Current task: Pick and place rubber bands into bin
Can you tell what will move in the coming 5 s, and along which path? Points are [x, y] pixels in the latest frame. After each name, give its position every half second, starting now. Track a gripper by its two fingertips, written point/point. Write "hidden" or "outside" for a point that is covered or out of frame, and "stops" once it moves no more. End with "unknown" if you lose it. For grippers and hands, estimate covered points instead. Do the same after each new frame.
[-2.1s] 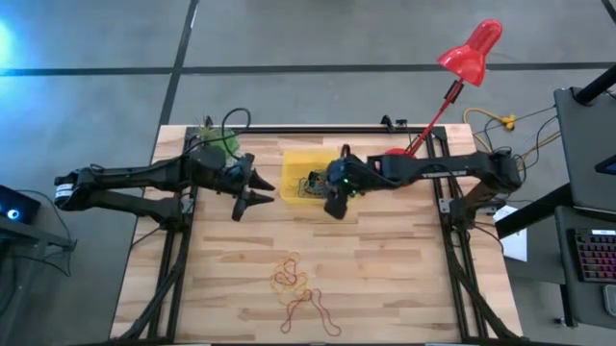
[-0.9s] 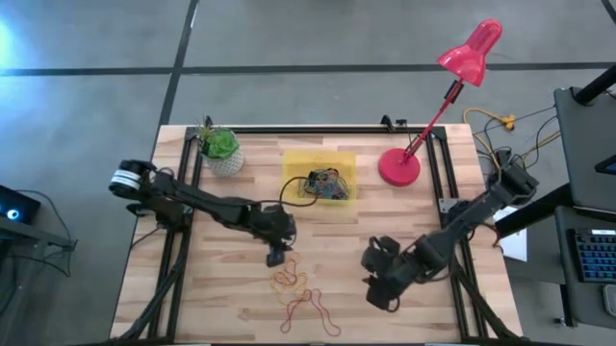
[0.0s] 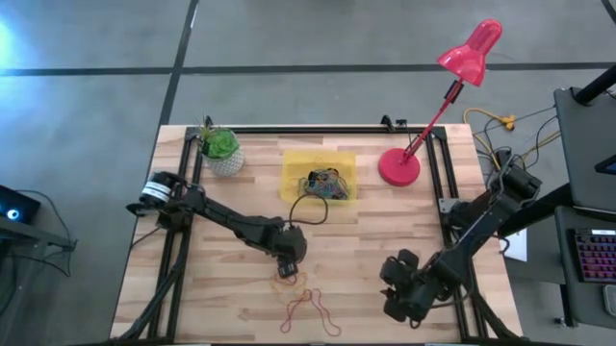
orange rubber band: [287, 277] [287, 277] [290, 273] [292, 268] [292, 219] [300, 200] [309, 183] [313, 180] [315, 181] stops
robot's left gripper: [290, 248]/[292, 256] [286, 251]/[287, 252] [294, 241]/[294, 241] [316, 234]/[316, 234] [325, 202]/[325, 202] [324, 166]/[324, 166] [320, 163]/[320, 163] [312, 163]/[314, 168] [312, 157]/[317, 170] [290, 225]/[286, 238] [292, 255]/[289, 269]
robot's right gripper: [381, 291]/[384, 282] [380, 291]/[383, 282] [380, 291]/[383, 282] [379, 289]/[382, 281] [379, 288]/[382, 280] [376, 286]/[379, 279] [372, 285]/[375, 278] [369, 279]/[372, 273] [368, 279]/[372, 273] [368, 276]/[371, 269] [367, 274]/[370, 266]

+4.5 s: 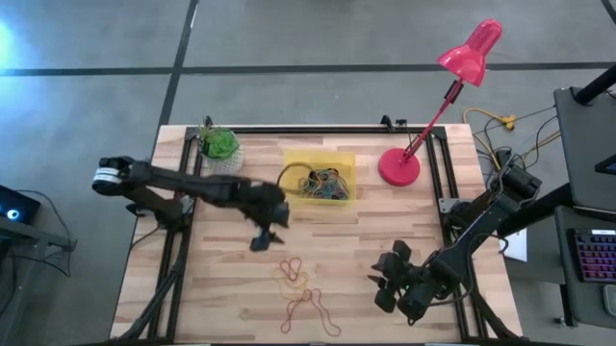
yellow rubber band: [291, 274] [291, 274] [291, 274] [291, 274] [291, 274] [291, 274] [293, 272] [299, 263] stops
robot's left gripper: [289, 228]/[285, 241] [292, 256]/[290, 270] [295, 267]/[295, 280] [290, 265]/[290, 275] [289, 267]/[289, 276] [289, 272]/[289, 273] [295, 269]/[295, 269] [302, 251]/[302, 251] [296, 258]/[296, 258] stops

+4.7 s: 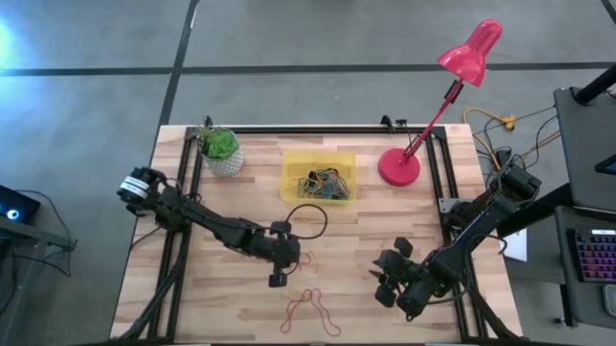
yellow rubber band: [301, 263] [301, 263] [301, 263] [301, 263] [301, 263] [302, 263] [303, 260] [304, 250] [305, 228] [307, 205] [309, 182]
robot's left gripper: [299, 260]/[299, 260] [298, 258]/[298, 261] [294, 259]/[294, 263] [296, 257]/[296, 262] [293, 256]/[293, 260] [292, 262]/[292, 263] [296, 256]/[296, 256] [304, 243]/[304, 243] [309, 211]/[309, 211] [307, 169]/[307, 169] [302, 163]/[302, 163]

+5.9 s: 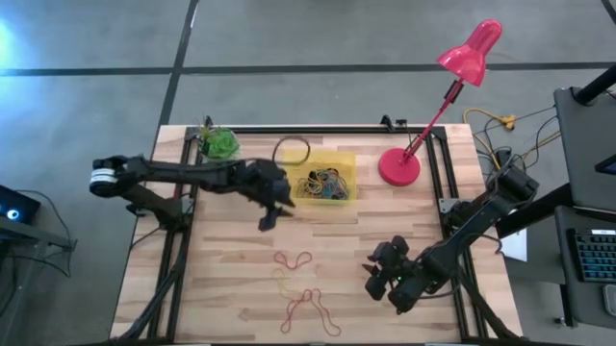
small red rubber band: [294, 259] [294, 259] [294, 259] [294, 259] [294, 259] [295, 259] [300, 256] [303, 251] [310, 225] [316, 203] [319, 192]
robot's left gripper: [296, 205]/[295, 213] [288, 239]/[285, 247] [289, 259]/[285, 266] [290, 259]/[286, 266] [289, 262]/[286, 269] [285, 266]/[285, 266] [295, 263]/[295, 263] [299, 255]/[299, 255] [312, 227]/[312, 227] [323, 185]/[323, 185] [320, 171]/[320, 171]

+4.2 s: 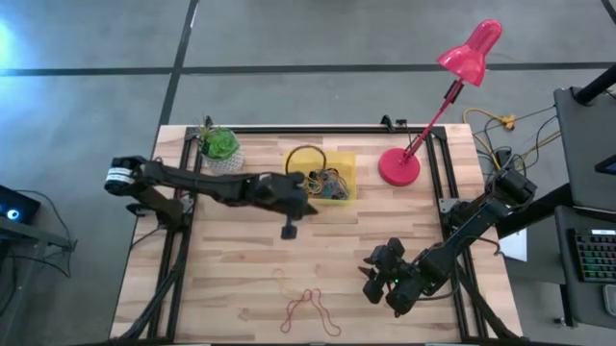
small red rubber band: [314, 210] [317, 198] [320, 187] [323, 181] stops
robot's left gripper: [317, 212]/[317, 212] [321, 173]/[321, 173] [321, 170]/[321, 170] [320, 169]/[321, 173] [307, 194]/[307, 200] [282, 237]/[282, 243] [267, 266]/[266, 272] [260, 276]/[258, 282] stops
robot's right gripper: [359, 267]/[362, 261] [359, 267]/[362, 261] [358, 267]/[362, 261] [357, 268]/[361, 262] [351, 283]/[352, 276] [345, 291]/[346, 283] [308, 317]/[309, 308] [296, 316]/[297, 308] [297, 309]/[298, 303] stops

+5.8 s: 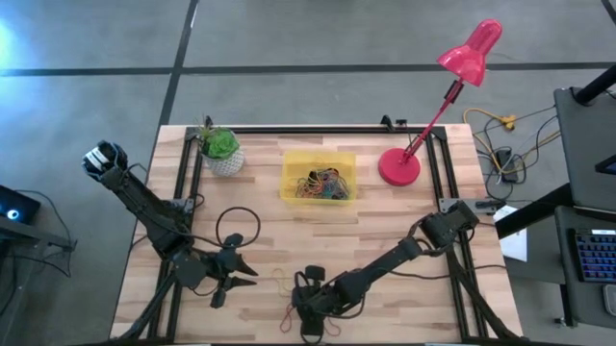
yellow rubber band: [288, 286] [288, 285] [292, 277] [298, 265] hidden hidden [315, 179] [316, 181] stops
robot's left gripper: [259, 277]/[257, 283] [259, 277]/[257, 283] [261, 272]/[260, 278] [264, 260]/[264, 266] [265, 252]/[266, 258] stops
robot's right gripper: [301, 304]/[301, 304] [298, 301]/[298, 301] [296, 283]/[296, 283] [301, 230]/[301, 230] [306, 176]/[306, 176] [305, 166]/[305, 166] [303, 174]/[304, 172] [308, 179]/[311, 170] [311, 194]/[313, 184] [319, 255]/[318, 244] [318, 286]/[317, 276]

